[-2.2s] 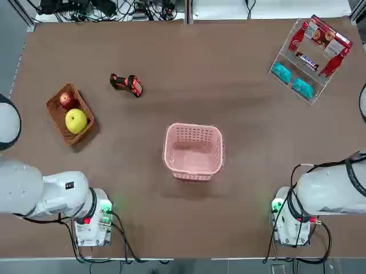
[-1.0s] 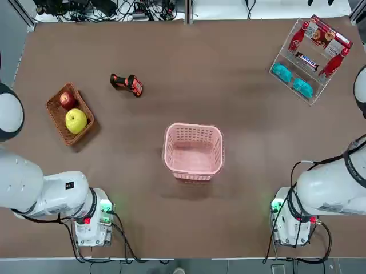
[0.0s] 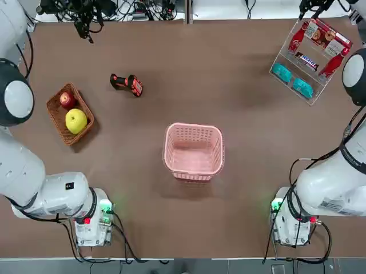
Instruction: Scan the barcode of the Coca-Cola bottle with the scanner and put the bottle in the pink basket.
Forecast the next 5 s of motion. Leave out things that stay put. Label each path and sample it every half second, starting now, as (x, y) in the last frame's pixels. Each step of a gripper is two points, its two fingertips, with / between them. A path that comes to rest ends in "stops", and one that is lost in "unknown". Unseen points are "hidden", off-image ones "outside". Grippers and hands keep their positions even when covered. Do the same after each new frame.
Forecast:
red Coca-Cola bottle: (297, 39) (297, 39) (297, 39) (297, 39) (297, 39) (297, 39) (296, 39) (290, 36) (283, 32) (276, 29) (250, 35)
black and orange barcode scanner: (128, 84) (128, 84) (128, 84) (128, 84) (128, 84) (128, 84) (128, 84) (128, 85) (128, 85) (128, 86) (139, 72)
left gripper: (92, 43)/(102, 25) (100, 46)/(108, 28) (109, 49)/(115, 31) (114, 62)/(119, 45) (116, 79)/(122, 62) (117, 86)/(124, 70) (119, 90)/(125, 75) (120, 91)/(126, 78) (121, 90)/(126, 79) (122, 89)/(126, 81) (132, 76)/(136, 68)
right gripper: (300, 19)/(314, 18) (299, 23)/(312, 22) (298, 27)/(311, 26) (299, 29)/(309, 29) (300, 29)/(308, 30) (300, 29)/(307, 30) (300, 29)/(306, 31) (294, 24)/(300, 26) (286, 18)/(293, 21) (279, 13)/(285, 15) (254, 20)/(260, 23)

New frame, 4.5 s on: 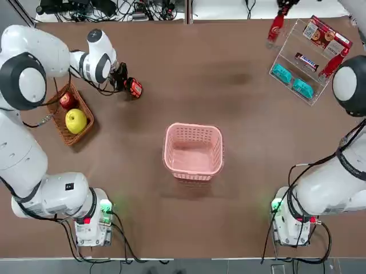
red Coca-Cola bottle: (276, 29) (250, 35) (225, 41) (200, 47) (198, 48) (196, 48) (196, 47) (198, 45) (197, 45) (199, 49) (203, 56)
black and orange barcode scanner: (128, 86) (139, 72) (149, 58) (160, 45) (162, 44) (165, 43) (166, 44) (166, 45) (166, 45) (166, 46) (165, 49)
left gripper: (122, 89)/(126, 81) (132, 76)/(136, 68) (143, 64)/(146, 55) (153, 51)/(156, 42) (156, 51)/(158, 42) (158, 50)/(160, 41) (160, 51)/(161, 41) (160, 51)/(161, 42) (160, 51)/(161, 42) (159, 52)/(161, 43) (158, 55)/(160, 45)
right gripper: (279, 13)/(285, 15) (254, 20)/(260, 23) (230, 27)/(235, 30) (205, 34)/(210, 38) (204, 35)/(209, 40) (204, 36)/(209, 42) (205, 34)/(209, 41) (206, 32)/(211, 38) (205, 32)/(210, 39) (206, 36)/(211, 42) (210, 41)/(216, 46)

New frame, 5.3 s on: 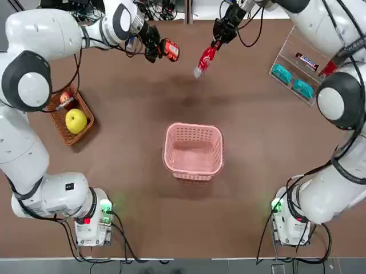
red Coca-Cola bottle: (206, 59) (206, 83) (199, 106) (186, 126) (184, 132) (186, 136) (185, 144) stops
black and orange barcode scanner: (165, 50) (146, 61) (137, 70) (133, 79) (132, 83) stops
left gripper: (158, 56)/(160, 47) (139, 65)/(143, 57) (130, 74)/(134, 66) (127, 83)/(130, 75) (126, 87)/(129, 79) (126, 87)/(130, 79) (126, 91)/(132, 76) (126, 92)/(133, 75) (122, 79)/(131, 62) (92, 55)/(108, 40) (68, 46)/(85, 35)
right gripper: (212, 45)/(218, 48) (208, 65)/(216, 67) (198, 90)/(206, 91) (183, 113)/(191, 113) (181, 121)/(188, 121) (182, 126)/(189, 126) (181, 131)/(192, 128) (180, 123)/(197, 119) (205, 64)/(225, 66) (252, 25)/(272, 29) (304, 6)/(327, 8)

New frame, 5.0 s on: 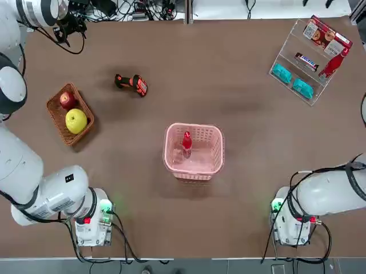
left gripper: (68, 46)/(85, 35) (68, 46)/(85, 35) (69, 47)/(86, 37) (40, 17)/(55, 10) (42, 20)/(58, 13) (44, 19)/(60, 12) (49, 16)/(65, 10) (52, 14)/(69, 8) (48, 13)/(65, 6) (44, 15)/(60, 8) (45, 17)/(61, 10)

